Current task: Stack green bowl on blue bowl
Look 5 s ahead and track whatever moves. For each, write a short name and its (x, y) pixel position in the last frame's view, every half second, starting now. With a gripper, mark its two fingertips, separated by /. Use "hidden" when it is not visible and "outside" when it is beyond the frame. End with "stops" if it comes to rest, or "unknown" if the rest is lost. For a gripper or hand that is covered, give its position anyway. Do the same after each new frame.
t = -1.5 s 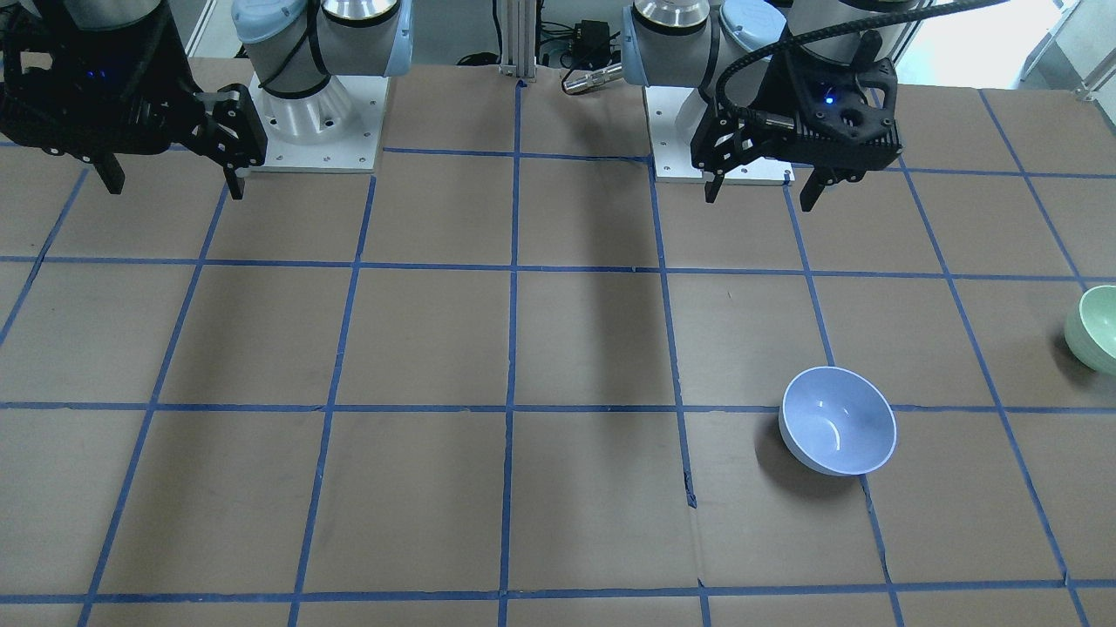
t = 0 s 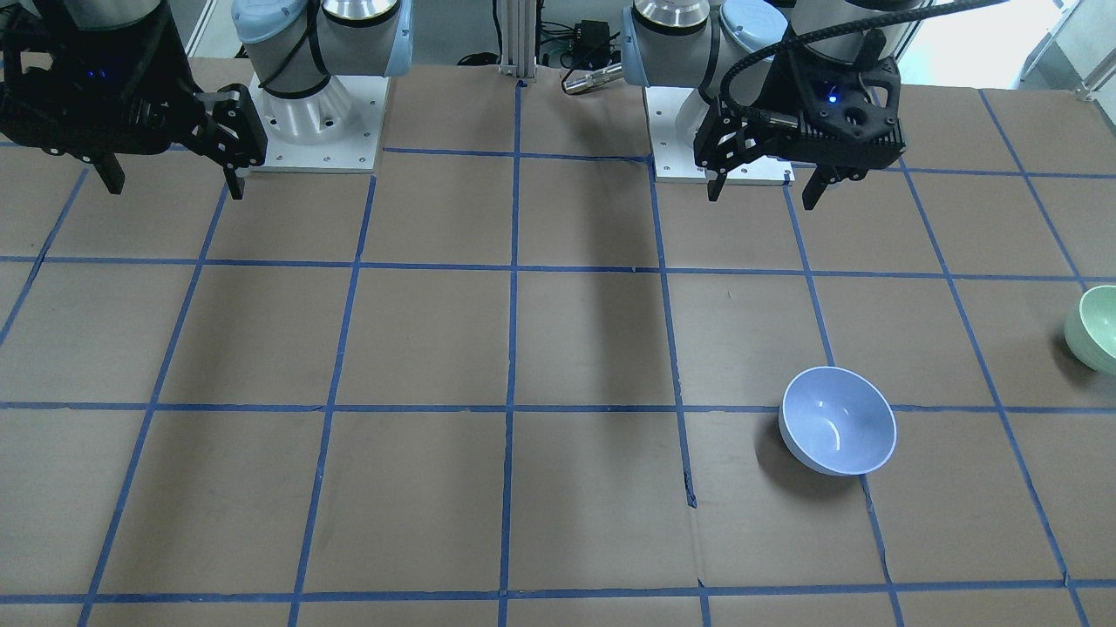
robot's left gripper: (800, 205)/(713, 196) (839, 214)/(751, 200) (926, 232)/(843, 212) (1000, 244)/(924, 216) (1063, 237)/(995, 201) (1114, 240)/(1056, 200) outside/(1095, 224) outside/(1093, 260) (1114, 320)/(1084, 274) stops

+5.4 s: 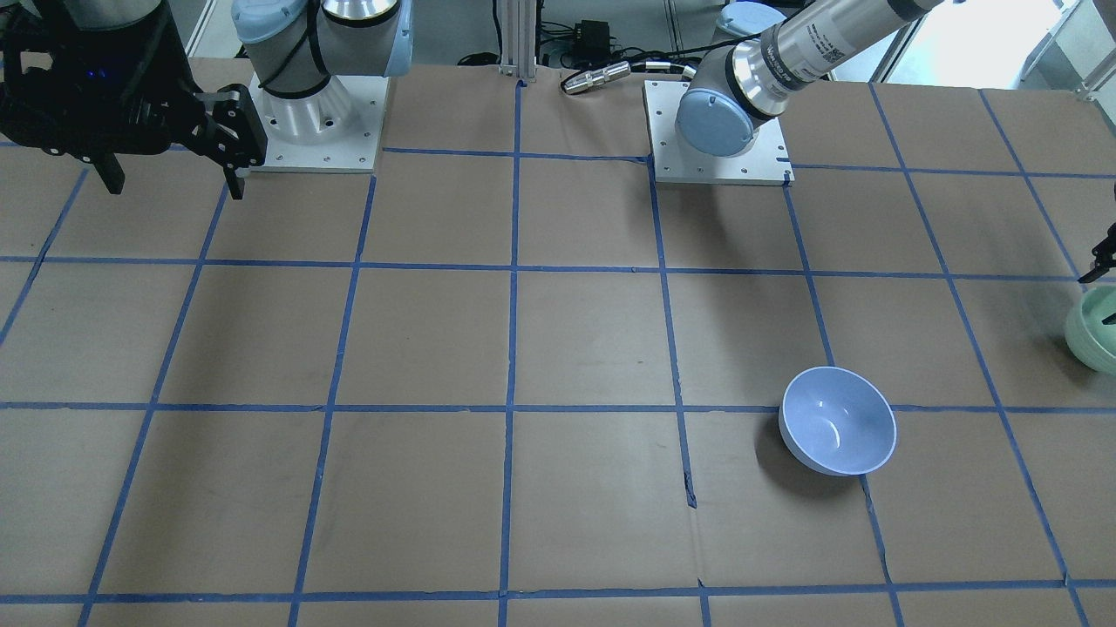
green bowl: (1114, 329) (1114, 332) (1114, 335) (1114, 336) (1114, 336) (1114, 334) (1112, 333) (1087, 344) (1008, 357) (885, 371) (871, 385)
robot's left gripper: (1108, 323)/(1085, 283) (1106, 321)/(1087, 289) (1092, 307)/(1089, 301) (1093, 305)/(1091, 303) (1094, 305)/(1092, 302) (1096, 304)/(1094, 301) (1103, 292)/(1102, 289) (1095, 299)/(1093, 296) (985, 308)/(984, 305) (867, 322)/(866, 318) (857, 342)/(856, 338)

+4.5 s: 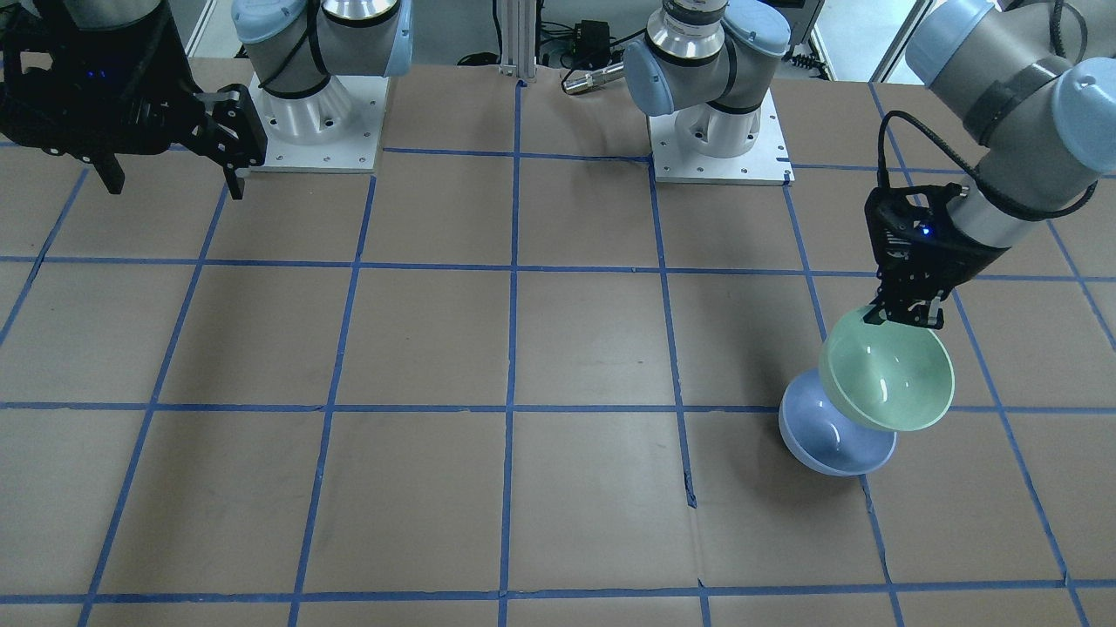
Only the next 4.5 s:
green bowl: (886, 369) (873, 383) (860, 398) (846, 412) stops
robot's left gripper: (871, 319)/(870, 316) (857, 340)/(857, 337) (846, 347)/(846, 344) (847, 350)/(845, 341) (868, 367)/(845, 313) (861, 355)/(823, 291) (816, 309)/(762, 249) (795, 281)/(722, 238) (778, 240)/(697, 224) (788, 218)/(706, 212)

